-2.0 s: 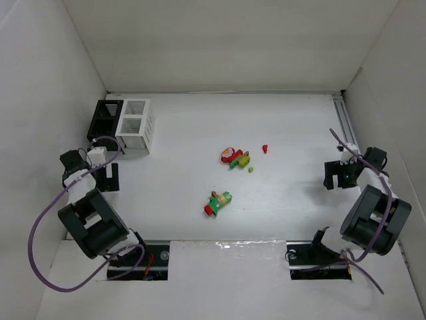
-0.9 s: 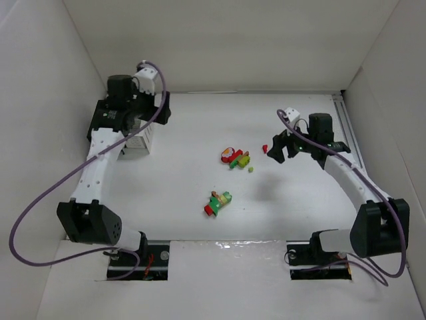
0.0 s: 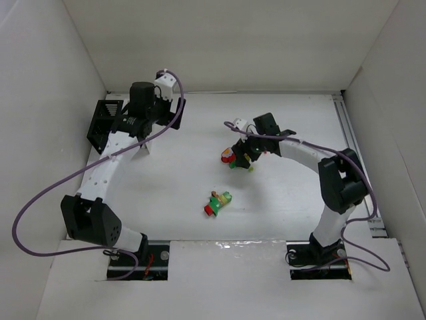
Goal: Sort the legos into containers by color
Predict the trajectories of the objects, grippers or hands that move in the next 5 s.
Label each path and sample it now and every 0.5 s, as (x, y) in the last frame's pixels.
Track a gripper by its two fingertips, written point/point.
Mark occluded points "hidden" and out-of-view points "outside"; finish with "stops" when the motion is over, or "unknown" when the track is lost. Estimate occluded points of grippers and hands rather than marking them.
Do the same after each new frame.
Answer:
red rounded lego with flower print: (228, 155) (228, 155) (228, 155) (228, 155) (227, 154) (232, 147) (225, 141) (219, 139) (218, 137) (216, 134) (211, 132)
red rectangular lego brick: (236, 156) (236, 156) (236, 156) (236, 156) (234, 155) (240, 149) (234, 143) (228, 141) (226, 139) (225, 136) (219, 132)
flat green lego plate: (236, 161) (236, 161) (236, 161) (236, 161) (235, 161) (242, 155) (236, 149) (230, 147) (228, 144) (226, 141) (219, 138)
lime green lego brick: (244, 161) (244, 161) (244, 161) (244, 161) hidden hidden hidden (236, 147) (235, 145) (242, 148) (254, 155)
flat brown lego plate: (243, 157) hidden hidden hidden hidden hidden hidden hidden (234, 141) (241, 145) (252, 152)
robot's left gripper: (157, 107)/(181, 117) (155, 107)/(180, 117) (155, 106)/(180, 115) (155, 106)/(180, 115) (159, 109)/(182, 119) (191, 120)/(206, 131) (208, 131)/(216, 135) (213, 134)/(221, 137) (215, 135)/(220, 136) (218, 133)/(221, 134) (207, 126)/(212, 127)
robot's right gripper: (236, 165)/(245, 153) (241, 168)/(253, 156) (240, 167)/(252, 156) (238, 169)/(248, 159) (240, 167)/(247, 160) (247, 160)/(253, 152) (240, 154)/(246, 144) (235, 153)/(241, 143) (232, 149)/(238, 139) (243, 155)/(250, 145) (251, 161)/(257, 152)

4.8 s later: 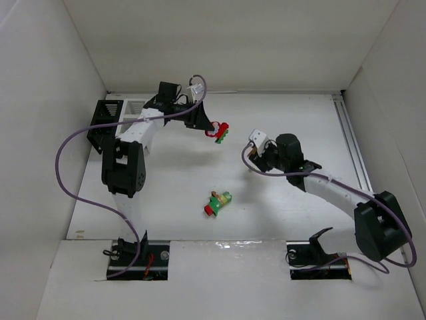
red rounded lego with flower print: (212, 129) (208, 135) (204, 135) (200, 135) (200, 135) (200, 135) (200, 135) (200, 135) (200, 135) (200, 135) hidden
red rectangular lego brick: (222, 130) (214, 137) (211, 136) (207, 135) stops
flat green lego plate: (222, 136) (214, 142) (211, 141) stops
lime green lego brick: (255, 155) (252, 155) (248, 150) (244, 145) (242, 143) (242, 143) (242, 143) (246, 146) (258, 151) (268, 155) (270, 161)
flat brown lego plate: (253, 152) (252, 153) (247, 148) (241, 142) (240, 140) (239, 139) (239, 139) (241, 139) (241, 139) (241, 141) (242, 145)
robot's left gripper: (212, 128)/(215, 129) (205, 134)/(211, 136) (203, 124)/(218, 131) (230, 123)/(240, 132) (234, 126)/(243, 134) (238, 129)/(244, 135) (240, 133)/(243, 136) (241, 133)/(243, 136) (238, 128)/(242, 131) (241, 140)/(246, 143) (235, 139)/(246, 145)
robot's right gripper: (252, 160)/(258, 150) (251, 161)/(256, 152) (250, 158)/(256, 148) (241, 151)/(246, 140) (239, 147)/(245, 136) (238, 147)/(244, 136) (238, 146)/(244, 135) (240, 145)/(247, 135) (265, 156)/(273, 147) (268, 160)/(275, 153) (267, 161)/(278, 150)

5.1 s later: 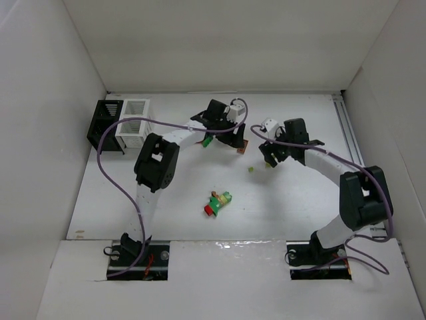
red rounded lego with flower print: hidden (200, 135) (200, 135) (200, 135) (200, 135) (200, 134) hidden (209, 129) (211, 130) (215, 116) (219, 111)
red rectangular lego brick: (206, 135) (206, 135) (206, 135) (206, 135) (206, 135) (207, 135) (208, 133) (212, 135) (215, 135) (220, 120) (224, 114)
flat green lego plate: (208, 140) (208, 140) (208, 140) (208, 140) (208, 140) (208, 140) (209, 137) (211, 140) (213, 140) (219, 126) (224, 119)
robot's left gripper: (233, 140)/(243, 146) (195, 114)/(207, 120) (182, 126)/(185, 140) (197, 123)/(197, 139) (203, 125)/(200, 141) (206, 128)/(202, 143) (207, 128)/(203, 144) (206, 129)/(205, 137) (206, 132)/(207, 139) (209, 112)/(212, 119) (213, 112)/(217, 119)
robot's right gripper: (265, 159)/(276, 148) (230, 139)/(238, 129) (233, 141)/(242, 131) (234, 143)/(243, 133) (240, 142)/(250, 132) (244, 139)/(256, 130) (241, 140)/(254, 130) (240, 140)/(253, 130) (234, 135)/(247, 130) (228, 129)/(237, 133) (227, 121)/(232, 126)

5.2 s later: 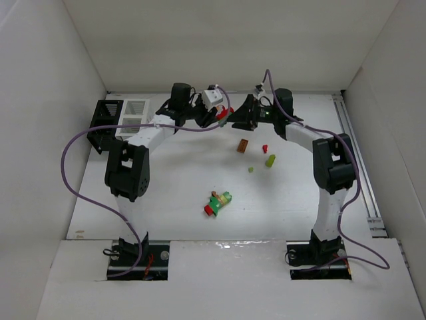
red rounded lego with flower print: (220, 111) (222, 113) (224, 114) (228, 121) (229, 133) (225, 143) (222, 144) (218, 143) (177, 124) (146, 83) (126, 95)
red rectangular lego brick: (225, 114) (228, 117) (230, 117) (237, 121) (237, 132) (233, 142) (232, 143) (232, 143) (242, 143) stops
flat green lego plate: (226, 119) (230, 122) (232, 123) (239, 128) (240, 139) (237, 148) (236, 148) (236, 148) (246, 148) stops
robot's left gripper: (214, 112)/(218, 119) (218, 115)/(221, 121) (217, 115)/(221, 123) (200, 115)/(206, 131) (216, 128)/(215, 139) (224, 136)/(223, 143) (227, 138)/(225, 148) (224, 141)/(223, 146) (181, 122)/(184, 125) (143, 77)/(150, 78) (122, 91)/(129, 91)
robot's right gripper: (226, 120)/(232, 125) (226, 118)/(230, 122) (228, 121)/(230, 122) (240, 125)/(241, 125) (235, 140)/(235, 136) (235, 147)/(236, 143) (231, 149)/(232, 144) (233, 148)/(233, 143) (243, 148)/(244, 143) stops

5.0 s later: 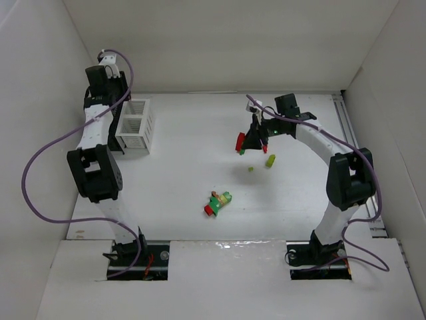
red rectangular lego brick: (240, 141) (238, 140) (238, 140) (237, 139) (227, 132) (209, 130) (204, 127) (201, 122) (194, 117) (154, 93) hidden
flat green lego plate: (244, 147) (242, 146) (242, 146) (240, 145) (231, 138) (212, 136) (208, 132) (208, 130) (212, 133) (220, 136) (223, 140)
robot's left gripper: (122, 91)/(129, 91) (99, 94)/(107, 93) (96, 99)/(111, 97) (106, 81)/(125, 83) (186, 105)/(193, 120) (199, 111)/(202, 127) (204, 116)/(205, 129) (206, 121)/(206, 127) (195, 114)/(196, 120) (143, 88)/(149, 91) (99, 83)/(107, 83)
robot's right gripper: (241, 147)/(242, 142) (239, 145)/(240, 140) (239, 146)/(240, 141) (238, 146)/(239, 141) (226, 138)/(226, 132) (210, 135)/(210, 130) (206, 132)/(205, 126) (205, 129)/(205, 124) (212, 134)/(211, 128) (218, 136)/(219, 131) (221, 140)/(222, 135)

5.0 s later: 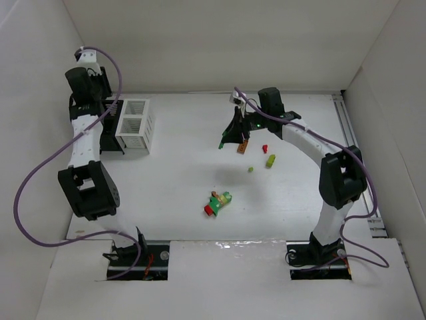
flat green lego plate: (223, 140) (222, 136) (220, 130) (214, 122) (200, 106) (191, 103) (187, 108) (175, 108) (160, 109) (119, 112) (98, 119)
robot's left gripper: (99, 83)/(107, 83) (100, 97)/(108, 96) (101, 103)/(108, 102) (98, 102)/(112, 100) (169, 104)/(178, 117) (177, 108)/(185, 120) (185, 108)/(190, 116) (185, 106)/(187, 109) (174, 113)/(176, 115) (108, 125)/(111, 126) (94, 124)/(97, 125)
robot's right gripper: (221, 140)/(222, 135) (221, 137)/(222, 132) (218, 129)/(219, 125) (215, 121)/(217, 117) (200, 100)/(203, 101) (191, 98)/(194, 99) (188, 102)/(191, 102) (187, 101)/(191, 101) (189, 100)/(197, 100) (214, 86)/(222, 86) (214, 88)/(222, 88)

